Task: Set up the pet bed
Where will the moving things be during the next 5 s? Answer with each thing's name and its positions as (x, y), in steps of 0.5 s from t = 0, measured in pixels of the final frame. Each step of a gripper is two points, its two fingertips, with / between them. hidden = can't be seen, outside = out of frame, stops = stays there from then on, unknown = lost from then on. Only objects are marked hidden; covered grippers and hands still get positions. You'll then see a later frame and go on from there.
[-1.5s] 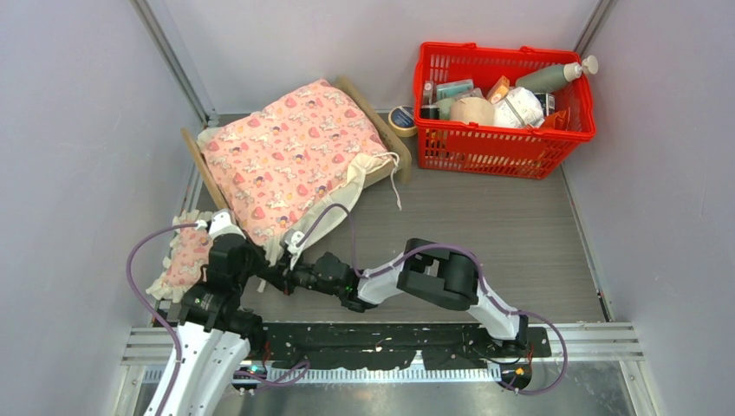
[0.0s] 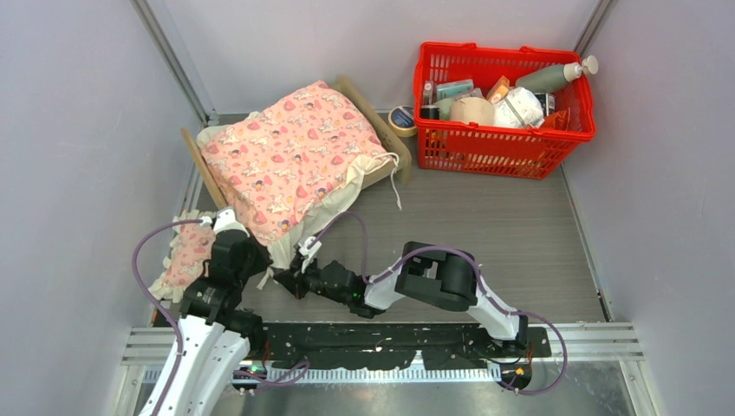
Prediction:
robot's left gripper: (266, 250)/(267, 250) (265, 252)/(266, 252) (260, 249)/(272, 244) (264, 252)/(279, 246) (285, 254)/(285, 254) (279, 244)/(279, 244) (275, 235)/(277, 234) (258, 238)/(274, 231) (239, 248)/(255, 239) (248, 262)/(262, 253) (249, 256)/(260, 249)
robot's right gripper: (275, 275)/(275, 275) (269, 271)/(269, 271) (270, 272)/(270, 272) (270, 272)/(270, 272) (271, 272)/(271, 271) (273, 270)/(274, 269) (275, 278)/(275, 277) (289, 283)/(295, 276) (291, 287)/(292, 284) (290, 285)/(290, 285) (284, 266)/(284, 265)

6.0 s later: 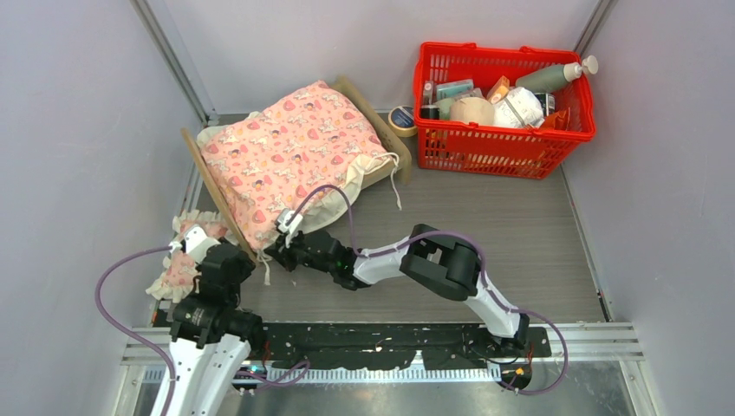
robot's left gripper: (236, 260)/(244, 253) (234, 263)/(242, 256) (232, 264)/(240, 257) (231, 257)/(238, 249) (239, 257)/(241, 255) (243, 260)/(246, 256) (248, 264)/(250, 260) (251, 263)/(254, 260) (252, 263)/(254, 260) (247, 265)/(249, 261) (225, 258)/(229, 251)
robot's right gripper: (265, 251)/(266, 250) (258, 252)/(258, 252) (249, 259)/(250, 259) (249, 260)/(249, 259) (249, 256)/(249, 255) (250, 255)/(250, 255) (252, 252)/(254, 249) (253, 253)/(255, 249) (253, 255)/(257, 249) (257, 251)/(257, 251) (272, 256)/(278, 248)

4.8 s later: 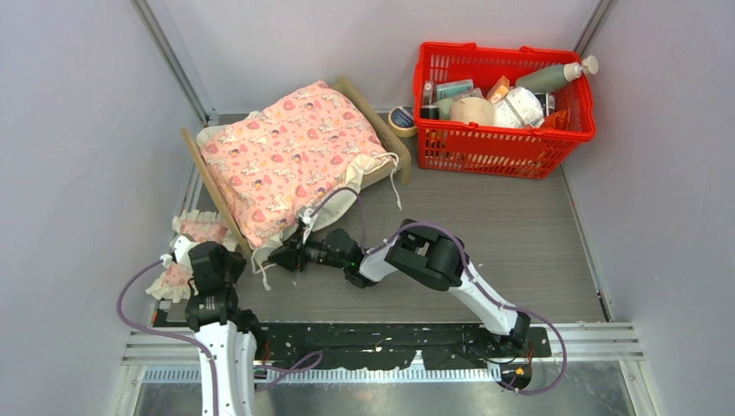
robot's left gripper: (234, 260)/(237, 255) (222, 259)/(226, 251) (211, 265)/(216, 254) (210, 269)/(215, 258) (221, 257)/(228, 248) (235, 247)/(242, 241) (253, 251)/(260, 246) (240, 252)/(249, 245) (237, 255)/(246, 247) (256, 248)/(263, 245) (266, 259)/(271, 256)
robot's right gripper: (268, 259)/(271, 254) (279, 254)/(288, 247) (278, 270)/(292, 263) (278, 267)/(295, 261) (299, 265)/(300, 265) (307, 259)/(312, 257) (299, 262)/(311, 257) (308, 266)/(325, 264) (311, 267)/(319, 268) (324, 269)/(325, 269) (303, 269)/(303, 269)

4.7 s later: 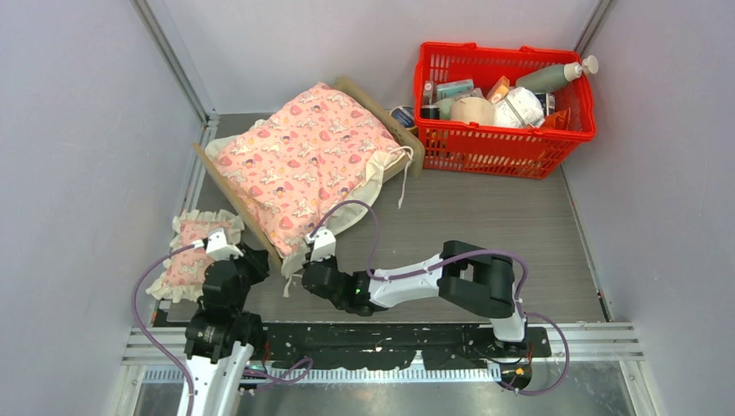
robot's left gripper: (262, 253)/(267, 251) (279, 266)/(285, 264) (284, 262)/(290, 260) (284, 265)/(290, 263) (284, 263)/(288, 262) (286, 261)/(286, 260) (286, 260)/(287, 260) (280, 261)/(285, 260) (281, 263)/(289, 262) (280, 262)/(286, 262) (282, 253)/(282, 253)
robot's right gripper: (308, 267)/(309, 267) (294, 273)/(294, 273) (290, 268)/(290, 267) (304, 271)/(304, 271) (301, 270)/(301, 270) (294, 265)/(295, 264) (294, 265)/(294, 264) (286, 264)/(286, 264) (300, 269)/(300, 268) (304, 271)/(305, 271) (297, 269)/(297, 269)

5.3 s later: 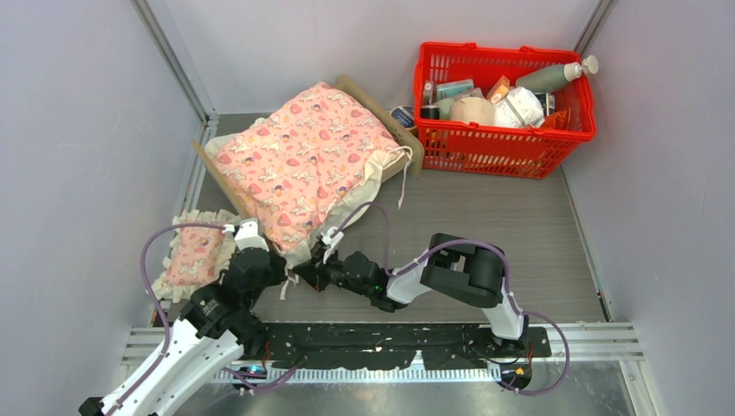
robot's left gripper: (283, 259)/(284, 259) (284, 261)/(285, 261) (285, 262)/(286, 261) (280, 261)/(286, 260) (253, 260)/(263, 255) (264, 268)/(273, 261) (267, 267)/(274, 261) (271, 264)/(271, 264) (265, 263)/(265, 262) (262, 259)/(262, 259) (265, 256)/(266, 256)
robot's right gripper: (294, 269)/(294, 268) (283, 262)/(283, 262) (279, 269)/(279, 268) (274, 270)/(274, 270) (273, 269)/(273, 269) (273, 270)/(273, 269) (273, 270)/(273, 269) (273, 271)/(274, 270) (286, 276)/(289, 268) (295, 277)/(300, 272) (281, 289)/(289, 284)

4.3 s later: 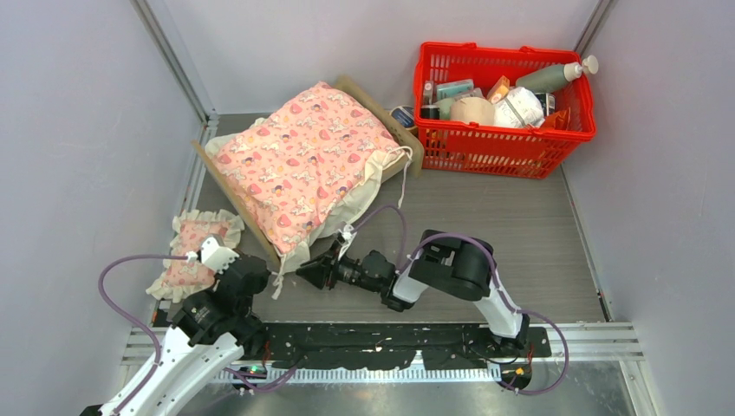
robot's left gripper: (261, 261)/(261, 261) (263, 257)/(264, 256) (266, 256)/(266, 255) (258, 253)/(258, 252) (230, 243)/(231, 242) (224, 248)/(224, 247) (230, 239)/(230, 238) (248, 247)/(249, 246) stops
robot's right gripper: (296, 272)/(300, 266) (284, 291)/(291, 285) (275, 291)/(284, 286) (275, 292)/(275, 291) (274, 292)/(275, 292) (283, 288)/(284, 287) (316, 275)/(317, 275) (318, 268)/(330, 261) (319, 248)/(320, 247) (326, 249)/(332, 246) (316, 280)/(328, 266)

